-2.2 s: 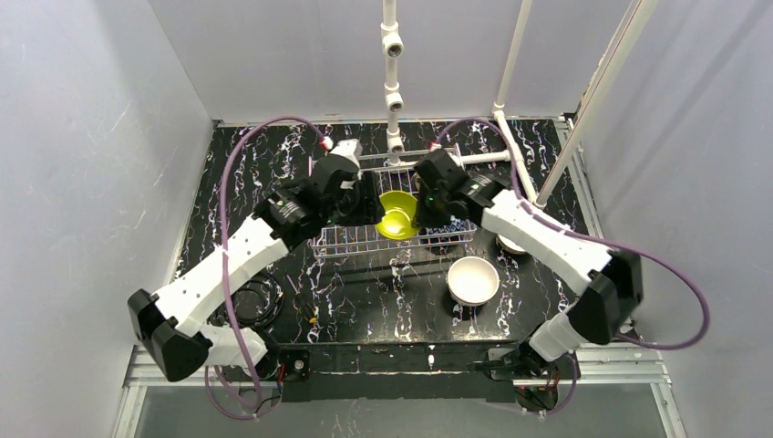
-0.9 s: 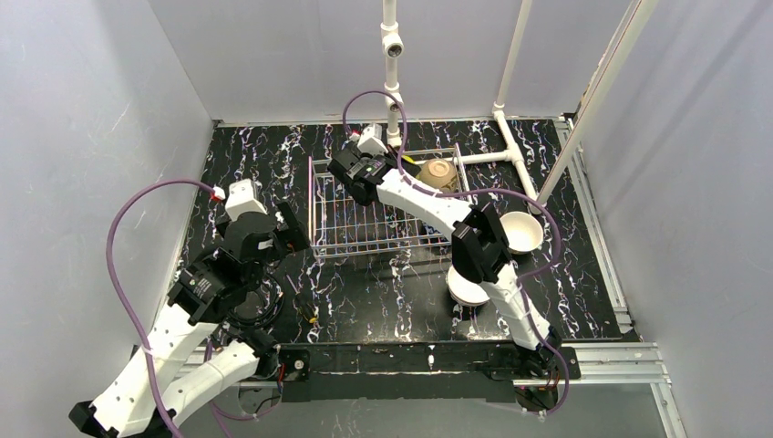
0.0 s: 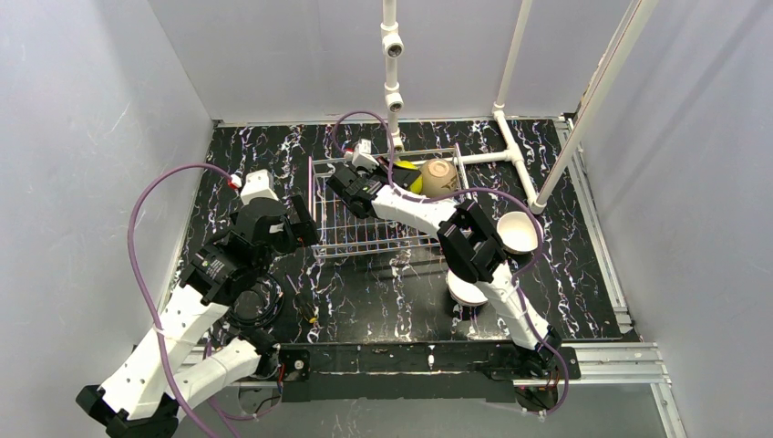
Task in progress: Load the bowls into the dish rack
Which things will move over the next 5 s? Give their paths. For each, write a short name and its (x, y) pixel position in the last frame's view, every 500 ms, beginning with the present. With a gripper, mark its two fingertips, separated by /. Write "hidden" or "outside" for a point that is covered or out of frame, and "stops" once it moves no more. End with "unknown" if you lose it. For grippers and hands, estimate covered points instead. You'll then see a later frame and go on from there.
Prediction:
yellow-green bowl: (407, 177) (405, 177) (401, 178) (396, 180) (386, 183) (376, 185) (374, 185) hidden (399, 179) (396, 181) (392, 184)
robot's right gripper: (419, 171)/(419, 171) (417, 173)/(418, 172) (410, 179)/(413, 175) (405, 181)/(408, 177) (393, 192)/(397, 186) (386, 210)/(396, 198) (368, 203)/(387, 189) (353, 189)/(382, 178) (369, 187)/(396, 179) (375, 190)/(404, 182) (380, 180)/(412, 173)

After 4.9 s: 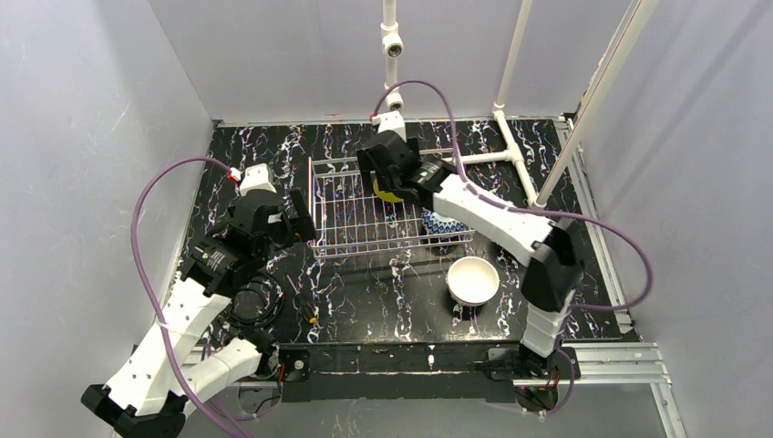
orange bowl with white interior: (472, 279) (472, 279) (472, 279) (472, 279) (471, 271) (470, 237) (432, 200) (416, 189) (410, 192) (407, 198) (402, 211)
robot's left gripper: (270, 229)/(310, 219) (269, 221)/(310, 213) (272, 216)/(312, 212) (274, 216)/(314, 212) (293, 216)/(330, 217) (333, 207)/(364, 217) (389, 186)/(416, 209) (405, 202)/(414, 236) (411, 208)/(412, 221) (415, 225)/(415, 229) (416, 230)/(418, 232)
robot's right gripper: (372, 178)/(404, 171) (458, 216)/(494, 214) (482, 277)/(507, 280) (491, 286)/(502, 289) (500, 275)/(500, 275) (501, 240)/(501, 240) (460, 198)/(460, 198) (439, 190)/(439, 190) (436, 193)/(436, 193) (424, 191)/(441, 192) (440, 165)/(470, 173)

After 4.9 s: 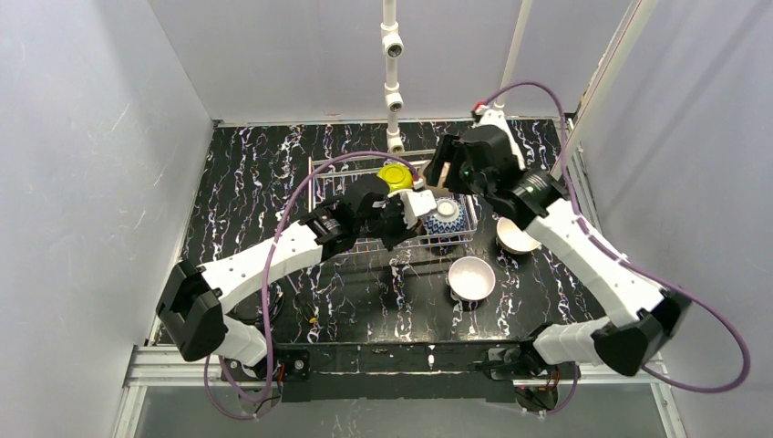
orange bowl with white interior: (403, 213) (395, 205) (407, 204) (417, 211) (416, 219) (416, 219) (411, 219) (402, 222) (397, 224) (394, 231) (394, 232)
robot's left gripper: (416, 230)/(417, 233) (409, 203)/(411, 204) (419, 188)/(421, 187) (429, 193)/(430, 191) (426, 200)/(427, 199) (420, 202)/(422, 199) (409, 207)/(412, 200) (393, 210)/(398, 202) (386, 209)/(395, 202) (370, 216)/(385, 210) (362, 213)/(380, 209)
robot's right gripper: (427, 170)/(456, 176) (464, 184)/(495, 193) (483, 193)/(514, 206) (487, 203)/(517, 219) (489, 206)/(518, 221) (489, 209)/(518, 224) (486, 211)/(515, 225) stops

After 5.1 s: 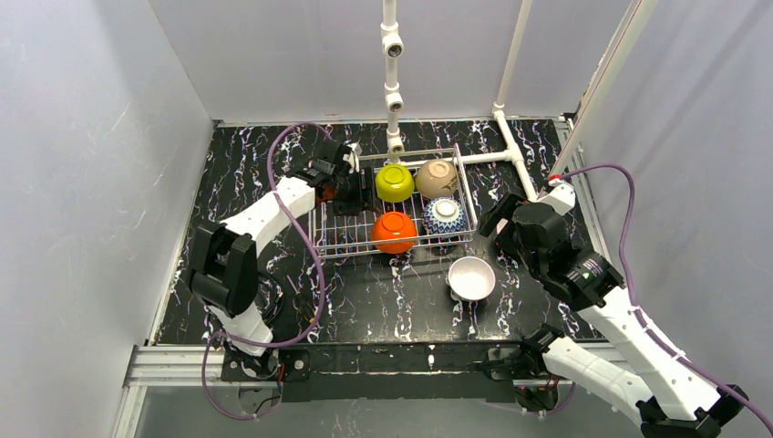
robot's left gripper: (360, 214)/(381, 210) (363, 226)/(388, 221) (373, 231)/(394, 220) (385, 219)/(401, 208) (374, 212)/(394, 205) (368, 214)/(391, 207) (373, 219)/(395, 211) (372, 221)/(395, 212) (368, 224)/(391, 216) (373, 222)/(393, 213) (380, 219)/(395, 210)
robot's right gripper: (483, 215)/(511, 229) (478, 217)/(507, 230) (479, 217)/(507, 230) (482, 218)/(511, 231) (451, 226)/(464, 229) (428, 257)/(431, 257) (421, 256)/(423, 257) (414, 248)/(415, 249) (411, 240)/(412, 240) (412, 240)/(412, 240) (440, 241)/(450, 245)

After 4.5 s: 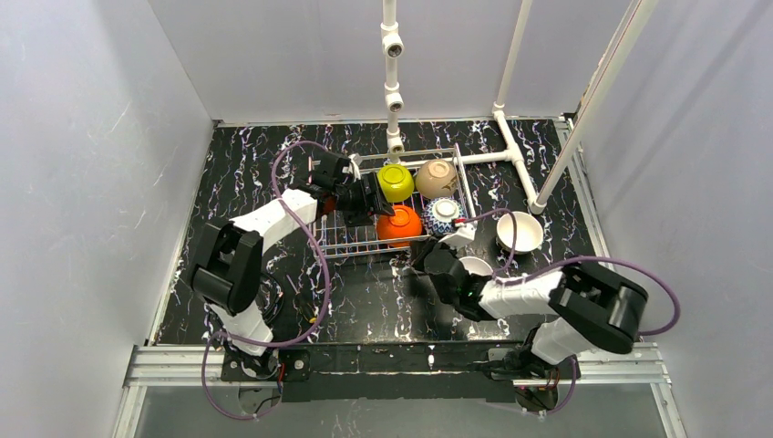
white bowl: (471, 278) (471, 278) (471, 278) (470, 275) (466, 258) (434, 246) (406, 232) (385, 217) (370, 207) (367, 205) (367, 193)
robot's left gripper: (373, 222)/(393, 214) (380, 219)/(395, 210) (368, 213)/(389, 205) (319, 195)/(354, 191) (295, 207)/(332, 199) (335, 211)/(363, 209) (346, 214)/(372, 209) (354, 212)/(367, 208) (352, 214)/(360, 212) (350, 214)/(355, 213) (360, 200)/(364, 199)
robot's right gripper: (413, 240)/(414, 240) (443, 242)/(455, 247) (472, 252)/(503, 266) (488, 282)/(494, 285) (496, 272)/(496, 272) (452, 249)/(452, 249) (411, 216)/(411, 216) (393, 205)/(393, 205) (389, 204)/(389, 204) (370, 200)/(396, 203) (372, 191)/(392, 205)

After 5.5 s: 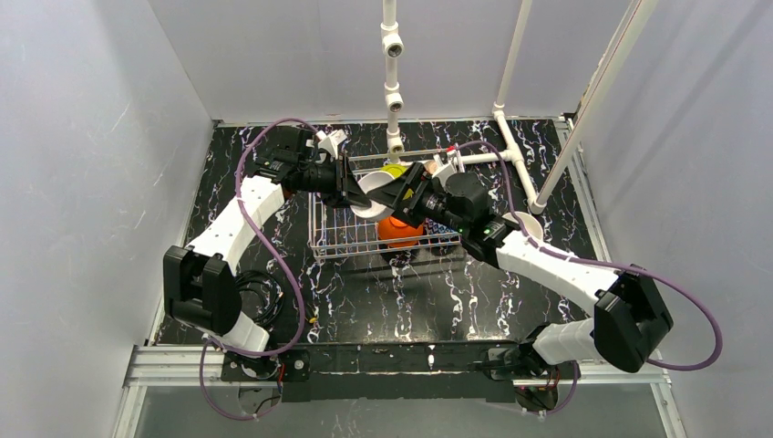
white bowl: (373, 194) (372, 195) (370, 197) (356, 182) (348, 177) hidden (353, 185) (352, 185) (349, 188) hidden (349, 194)
robot's left gripper: (367, 205)/(370, 203) (367, 207)/(369, 205) (356, 209)/(366, 205) (310, 193)/(337, 186) (267, 179)/(304, 171) (268, 179)/(305, 170) (269, 179)/(307, 171) (270, 181)/(308, 174) (276, 182)/(314, 176) stops
robot's right gripper: (368, 193)/(383, 206) (376, 198)/(386, 207) (374, 199)/(385, 207) (364, 186)/(379, 190) (345, 187)/(365, 178) (350, 189)/(366, 174) (348, 200)/(357, 181) (348, 195)/(356, 176) (346, 205)/(356, 179) (344, 212)/(358, 183) (352, 194)/(378, 168)

